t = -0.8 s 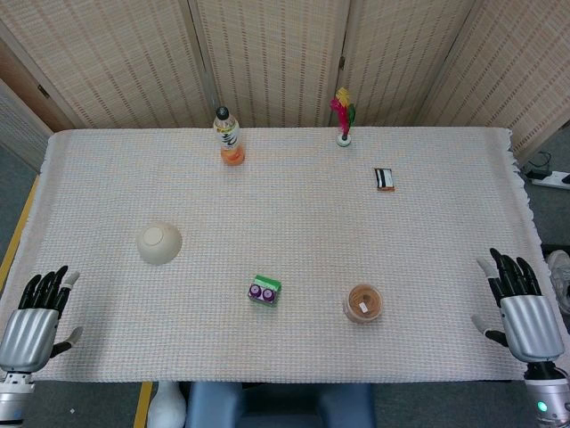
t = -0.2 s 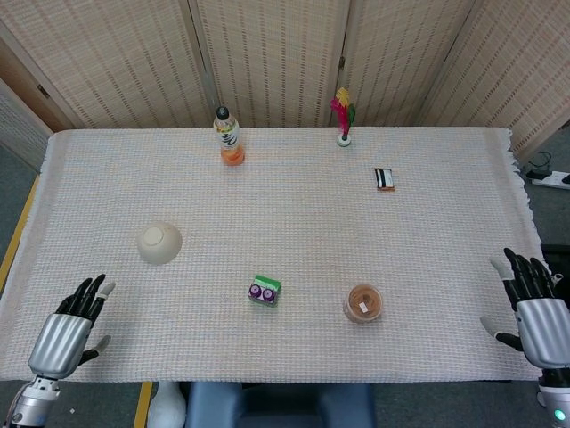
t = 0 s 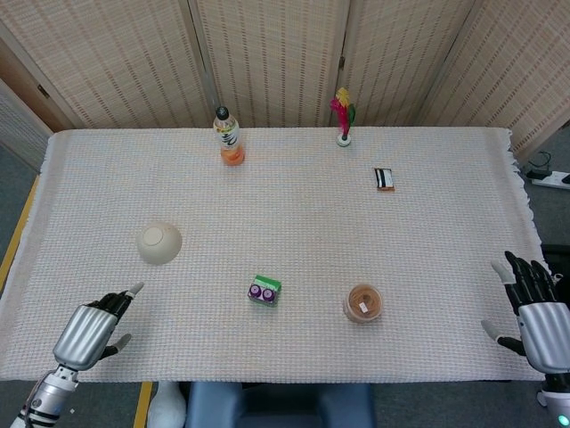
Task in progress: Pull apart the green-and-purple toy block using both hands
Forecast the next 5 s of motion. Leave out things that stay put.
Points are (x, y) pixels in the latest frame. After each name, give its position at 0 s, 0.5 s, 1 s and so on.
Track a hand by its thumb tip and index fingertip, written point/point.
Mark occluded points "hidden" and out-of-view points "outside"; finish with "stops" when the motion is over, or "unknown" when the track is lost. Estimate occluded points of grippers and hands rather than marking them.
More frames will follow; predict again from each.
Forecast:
purple toy block: (262, 293) (262, 293) (262, 293) (262, 293) (262, 293) (262, 291) (260, 288) (255, 288) (248, 288) (250, 286) (244, 289)
left robot hand: (130, 335)/(142, 284) (173, 341)/(190, 298) (211, 325)/(223, 295) (234, 312)/(245, 283) (250, 309)/(261, 277) (254, 314)/(268, 279) (257, 308)/(270, 277) (250, 304)/(262, 278) (241, 302)/(255, 277) (244, 300)/(256, 276) (241, 300)/(249, 278)
right robot hand: (483, 321)/(493, 262) (473, 317)/(481, 259) (464, 323)/(467, 262) (470, 322)/(474, 261) (474, 319)/(480, 258) (476, 316)/(482, 255) (474, 317)/(479, 255) (472, 319)/(475, 258) (468, 320)/(470, 259) (466, 322)/(467, 261) (413, 326)/(405, 262)

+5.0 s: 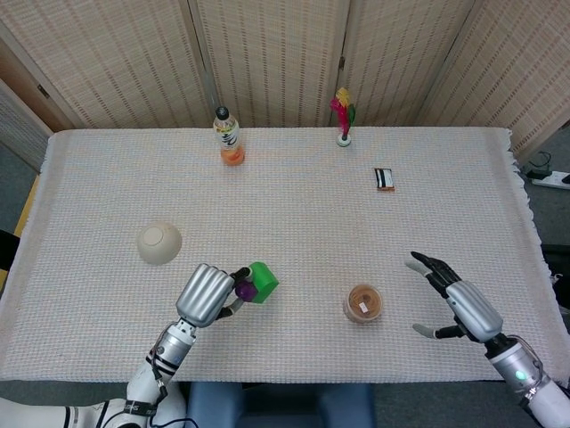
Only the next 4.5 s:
green toy block: (261, 282) (265, 286) (277, 290) (285, 291) (286, 290) (290, 287) (325, 273) (385, 261) (385, 259) (356, 262)
purple toy block: (244, 289) (245, 293) (257, 296) (265, 297) (266, 290) (263, 279) (239, 276) (224, 278) (221, 273) (227, 253)
left robot hand: (241, 300)/(249, 278) (244, 304)/(253, 283) (256, 309)/(265, 286) (264, 310)/(273, 288) (266, 304)/(274, 281) (264, 293)/(272, 272) (240, 287)/(246, 267) (224, 288)/(230, 268) (219, 283)/(226, 263) (220, 285)/(230, 246)
right robot hand: (413, 326)/(405, 262) (348, 307)/(334, 245) (310, 308)/(294, 262) (284, 308)/(268, 273) (282, 305)/(271, 273) (288, 301)/(278, 269) (324, 290)/(313, 256) (381, 281)/(373, 246) (383, 277)/(374, 245) (380, 282)/(366, 233)

